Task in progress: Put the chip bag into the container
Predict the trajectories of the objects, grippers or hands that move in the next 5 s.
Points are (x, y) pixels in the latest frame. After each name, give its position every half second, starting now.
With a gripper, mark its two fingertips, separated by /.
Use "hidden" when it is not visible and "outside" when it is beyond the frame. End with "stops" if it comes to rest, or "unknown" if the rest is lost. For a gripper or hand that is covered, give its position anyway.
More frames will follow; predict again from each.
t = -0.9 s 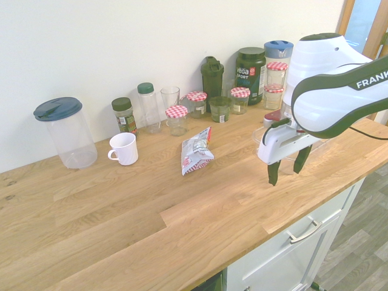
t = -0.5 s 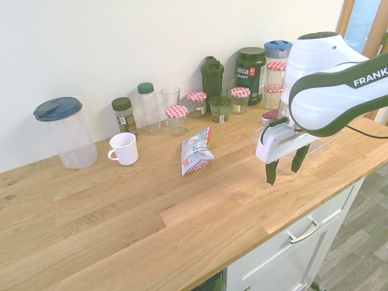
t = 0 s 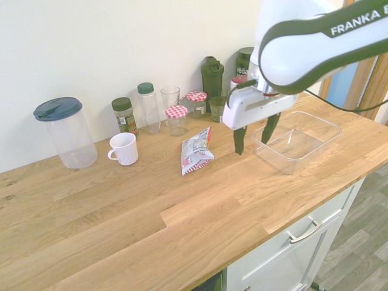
white and red chip bag: (196, 152) (196, 152) (196, 152) (196, 152) (193, 154) (193, 154) (194, 155) (201, 152) (234, 119) (289, 98) (296, 112)
robot gripper: (239, 155)/(264, 144) (205, 136)/(229, 128) (199, 129)/(223, 123) (197, 139)/(219, 133) (192, 144)/(214, 138) (192, 145)/(209, 142) (201, 142)/(209, 141) (210, 139)/(213, 138) (242, 102)/(245, 101) (294, 80)/(297, 80) (300, 96)/(303, 96)

